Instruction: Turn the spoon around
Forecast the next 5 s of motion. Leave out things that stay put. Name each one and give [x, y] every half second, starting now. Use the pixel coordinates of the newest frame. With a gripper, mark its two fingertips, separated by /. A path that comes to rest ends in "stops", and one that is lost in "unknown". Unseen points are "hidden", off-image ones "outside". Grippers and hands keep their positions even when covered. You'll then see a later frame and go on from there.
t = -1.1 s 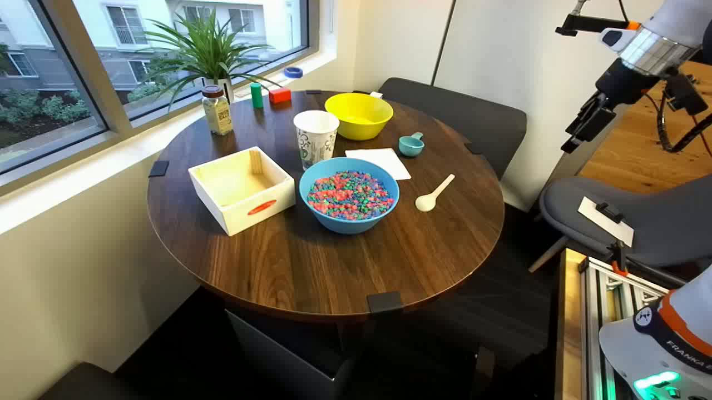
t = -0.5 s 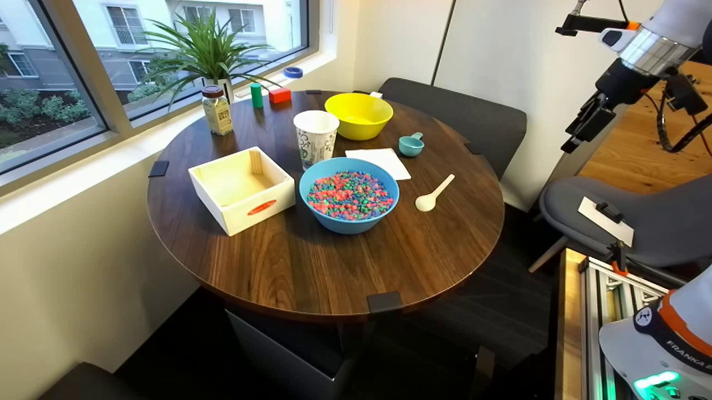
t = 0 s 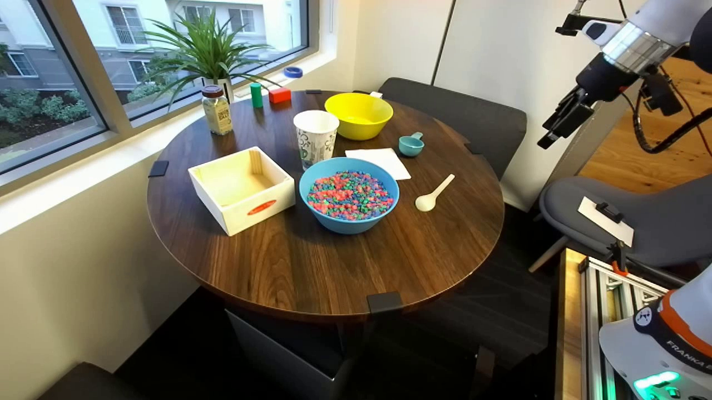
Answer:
white plastic spoon: [434, 194] [434, 194] [434, 194] [434, 194] [434, 194] [446, 197] [459, 200] [465, 199] [473, 190] [482, 182] [477, 186]
gripper: [546, 129]/[541, 146] [507, 143]/[497, 156] [482, 157]/[463, 165] [467, 169]/[444, 174] [460, 178]/[435, 180] [456, 179]/[435, 179] [446, 178]/[441, 178] [444, 177]/[443, 177] [453, 167]/[452, 167] [464, 155]/[463, 155] [454, 162]/[453, 162]

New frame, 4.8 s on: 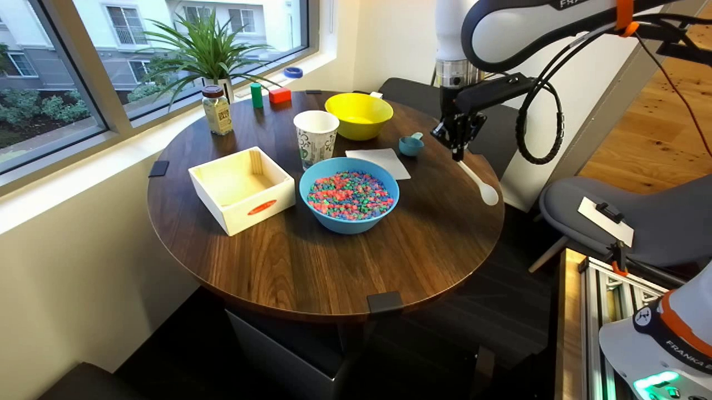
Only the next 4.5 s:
white plastic spoon: [479, 184] [474, 188] [465, 189] [455, 190] [445, 191] stops
gripper: [459, 158]/[458, 158] [449, 162]/[448, 163] [439, 159]/[438, 159] [428, 164]/[427, 165] [422, 166]/[419, 168] [427, 154]/[410, 171] [433, 136]/[406, 160] [458, 121]/[426, 142] [481, 107]/[446, 123] [489, 105]/[453, 119]

